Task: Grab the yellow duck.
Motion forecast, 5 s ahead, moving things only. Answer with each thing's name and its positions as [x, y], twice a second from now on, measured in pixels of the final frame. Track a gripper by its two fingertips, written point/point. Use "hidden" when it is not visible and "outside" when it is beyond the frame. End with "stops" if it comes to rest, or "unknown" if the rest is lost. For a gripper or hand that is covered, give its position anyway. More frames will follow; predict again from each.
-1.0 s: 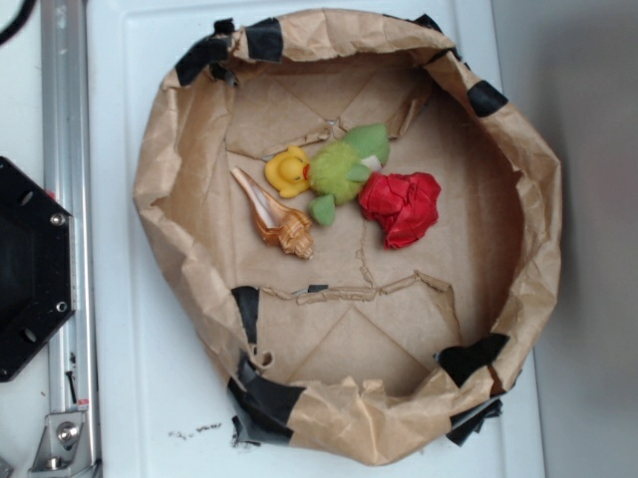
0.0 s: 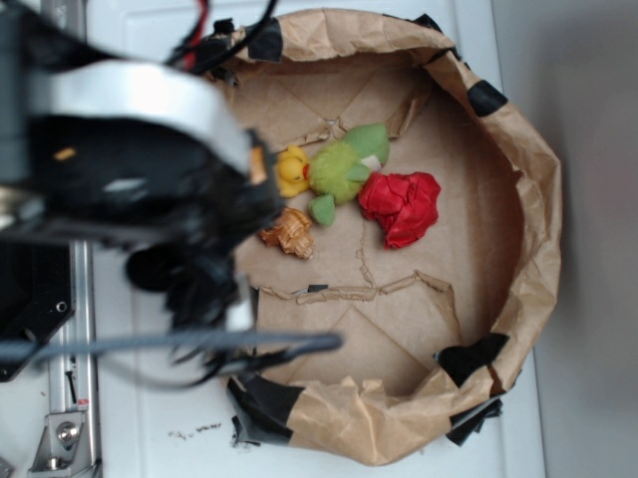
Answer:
yellow rubber duck: [288, 171] hidden [288, 171] hidden hidden hidden [255, 164] [250, 165] [242, 166] stops
orange conch shell: [277, 217] hidden [278, 221] [279, 231] [275, 231] [271, 229] [266, 227] [263, 228] stops
green plush turtle: [346, 169] [346, 169] [347, 169] [349, 168] [351, 165] [355, 161] [358, 157] [352, 158] [341, 161] stops
robot's right gripper: [205, 139]/[228, 256] [283, 103]/[309, 199] [264, 86]/[285, 174] [287, 60]/[295, 145] [290, 72]/[297, 154] [307, 114]/[318, 170] [307, 140]/[313, 169] [286, 139]/[290, 161] [267, 102]/[274, 127] [274, 94]/[284, 134] [264, 87]/[282, 172]

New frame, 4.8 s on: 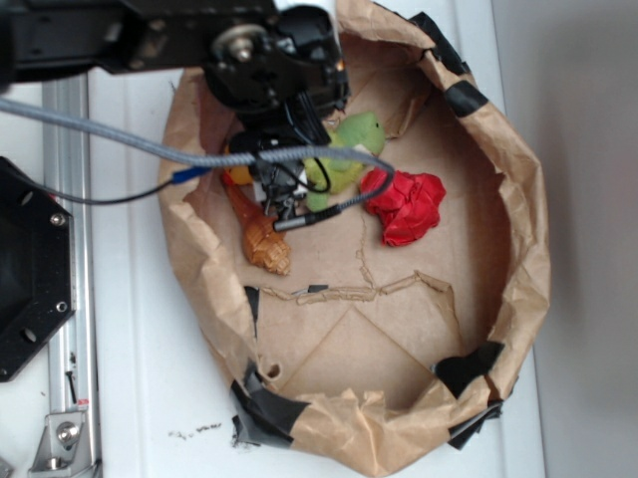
yellow rubber duck: [242, 166] hidden hidden hidden hidden hidden [249, 157] [256, 160] [268, 165] [311, 193] [360, 230]
orange conch shell: [260, 231] [260, 231] [264, 231] [272, 230] [280, 229] [286, 230] [294, 231] stops
robot's right gripper: [273, 84]/[290, 155] [241, 92]/[255, 178] [233, 84]/[244, 170] [242, 82]/[245, 164] [251, 93]/[250, 173] [252, 112]/[247, 187] [251, 128]/[250, 180] [249, 128]/[249, 173] [260, 126]/[263, 174] [329, 148]/[334, 207] [389, 183]/[396, 249]

